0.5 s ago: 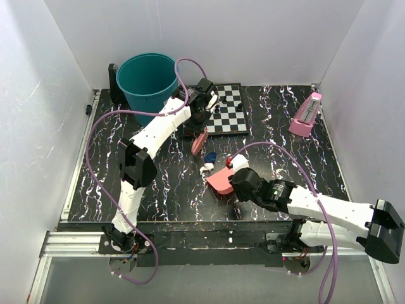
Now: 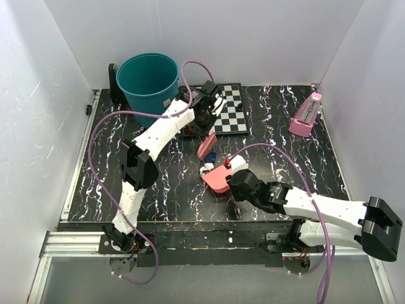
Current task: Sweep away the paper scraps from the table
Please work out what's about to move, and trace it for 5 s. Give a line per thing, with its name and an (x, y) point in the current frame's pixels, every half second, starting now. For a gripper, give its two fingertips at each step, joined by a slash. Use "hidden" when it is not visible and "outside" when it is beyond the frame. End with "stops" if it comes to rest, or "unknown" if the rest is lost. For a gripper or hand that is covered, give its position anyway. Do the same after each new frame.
pink brush: (206, 143) (207, 140) (207, 138) hidden hidden (118, 140) (124, 146) (128, 148) (130, 148) (135, 149) (149, 151)
pink dustpan: (220, 180) (220, 176) (220, 173) (212, 161) (193, 138) (158, 103) (139, 82) (138, 72) (141, 75) (145, 68) (163, 64)
blue paper scrap: (211, 157) (216, 160) (221, 162) (213, 151) (193, 129) (159, 101) (143, 87) (140, 76) hidden hidden hidden
white paper scrap: (206, 168) (207, 168) (208, 169) (199, 158) (179, 137) (146, 103) (129, 81) (126, 67) hidden hidden hidden
robot's left gripper: (202, 140)/(204, 141) (210, 153)/(212, 153) (206, 141)/(208, 142) (175, 128)/(177, 128) (122, 145)/(124, 144) (118, 153)/(120, 153) (123, 157)/(125, 156) (129, 158)/(131, 157) (129, 158)/(131, 158) (130, 158)/(132, 158) (144, 157)/(146, 156)
robot's right gripper: (232, 189)/(236, 186) (231, 190)/(236, 187) (232, 187)/(237, 184) (231, 183)/(236, 180) (209, 155)/(214, 152) (173, 115)/(179, 111) (154, 100)/(159, 97) (150, 75)/(155, 76) (150, 92)/(151, 96) (153, 87)/(153, 91) (179, 68)/(179, 70)

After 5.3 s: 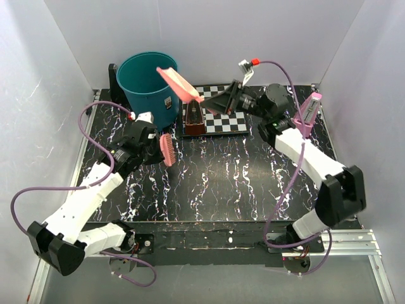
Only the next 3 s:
pink brush: (164, 150) (171, 151) (178, 152) (178, 154) (187, 163) (187, 170) (186, 171)
pink dustpan: (183, 88) (207, 120) (232, 153) (238, 159) stops
robot's left gripper: (160, 155)/(162, 155) (170, 154)/(172, 153) (174, 156)/(175, 156) (173, 158)/(174, 157) (179, 159)/(186, 158) (138, 153)/(162, 144) (98, 151)/(123, 137)
robot's right gripper: (201, 102)/(202, 101) (233, 140)/(237, 139) (240, 168)/(245, 166) (235, 164)/(254, 160) (238, 159)/(258, 157) (244, 159)/(264, 158) (278, 142)/(301, 145)

